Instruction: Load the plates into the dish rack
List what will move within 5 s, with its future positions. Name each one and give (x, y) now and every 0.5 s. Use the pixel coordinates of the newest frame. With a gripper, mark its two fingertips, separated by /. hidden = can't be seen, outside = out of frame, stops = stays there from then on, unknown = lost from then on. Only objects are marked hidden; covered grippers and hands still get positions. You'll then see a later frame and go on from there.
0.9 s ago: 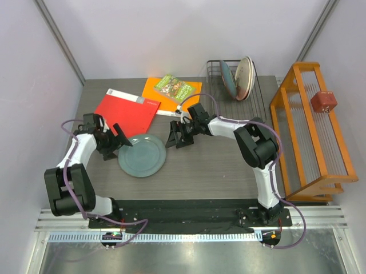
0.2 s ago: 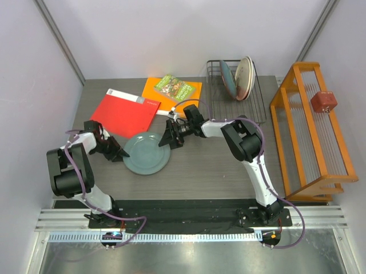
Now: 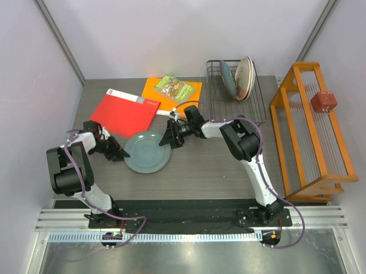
grey-green plate: (147, 152) (146, 150) (157, 116) (183, 75) hidden hidden hidden hidden (229, 78) stops
robot's left gripper: (127, 158)/(129, 156) (123, 159)/(135, 147) (106, 130)/(123, 124) (118, 128)/(136, 126) (117, 127)/(136, 126) (118, 129)/(136, 127) (119, 130)/(137, 127) (119, 130)/(137, 128) (119, 131)/(137, 129) (118, 131)/(136, 129) (116, 128)/(135, 126)
robot's right gripper: (159, 146)/(164, 150) (162, 148)/(162, 149) (170, 114)/(171, 114) (197, 70)/(198, 69) (218, 63)/(218, 63) (229, 61)/(230, 60) (232, 65)/(233, 65) (232, 72)/(233, 71) (230, 78)/(230, 78) (222, 77)/(234, 73) (214, 58)/(231, 54)

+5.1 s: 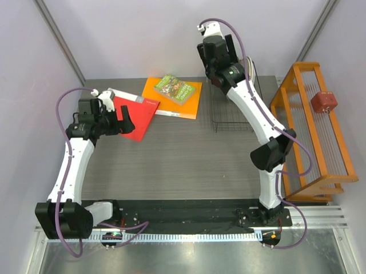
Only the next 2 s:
robot's left gripper: (115, 128)/(134, 126) (111, 127)/(131, 126) (110, 132)/(130, 132) (111, 133)/(131, 133) (111, 135)/(131, 134)
robot's right gripper: (214, 58)/(231, 53) (203, 73)/(203, 73) (214, 83)/(214, 83) (221, 81)/(221, 81) (232, 74)/(232, 74)

